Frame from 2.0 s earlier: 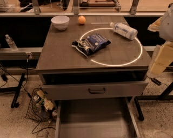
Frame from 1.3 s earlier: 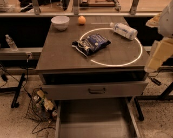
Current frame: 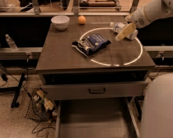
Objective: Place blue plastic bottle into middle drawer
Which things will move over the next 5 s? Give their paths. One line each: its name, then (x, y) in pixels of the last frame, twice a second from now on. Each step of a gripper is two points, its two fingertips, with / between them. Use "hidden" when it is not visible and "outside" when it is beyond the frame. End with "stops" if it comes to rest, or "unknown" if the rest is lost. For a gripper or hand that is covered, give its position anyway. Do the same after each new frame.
plastic bottle with blue and white label: (124, 31) (124, 31) (124, 31) (124, 31) (124, 31) (123, 31) (120, 32) (121, 30) (124, 23) (126, 24) (128, 30)
robot gripper with yellow fingers: (117, 39)/(126, 18) (115, 32)/(128, 16) (118, 28)/(131, 15) (118, 33)/(130, 19) (118, 37)/(129, 23) (119, 39)/(128, 26) (122, 36)/(126, 28) (125, 33)/(128, 25) (131, 25)/(132, 16) (137, 26)/(136, 16) (141, 32)/(138, 21)

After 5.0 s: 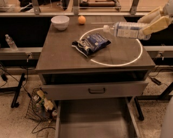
plastic bottle with blue and white label: (128, 30) (125, 31) (123, 32) (134, 43) (146, 53) (143, 82) (134, 109) (130, 109) (121, 110) (114, 112) (109, 114)
robot gripper with yellow fingers: (141, 32)/(138, 21) (138, 33)/(136, 22) (136, 33)/(133, 23) (148, 46)/(144, 33) (161, 58)/(156, 43) (158, 89)/(151, 72) (148, 114)/(141, 99) (143, 114)/(136, 99) (131, 115)/(127, 101) (122, 117)/(120, 104) (116, 120)/(114, 107)

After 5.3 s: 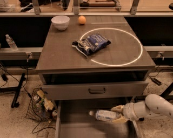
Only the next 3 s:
plastic bottle with blue and white label: (105, 116) (103, 116) (101, 116) (100, 118) (101, 122) (102, 123) (103, 124)
robot gripper with yellow fingers: (112, 121)/(111, 109) (109, 121)/(109, 110) (106, 122)/(106, 111) (106, 124)/(106, 113) (105, 129)/(107, 112) (113, 133)/(116, 109) (130, 132)/(132, 105)

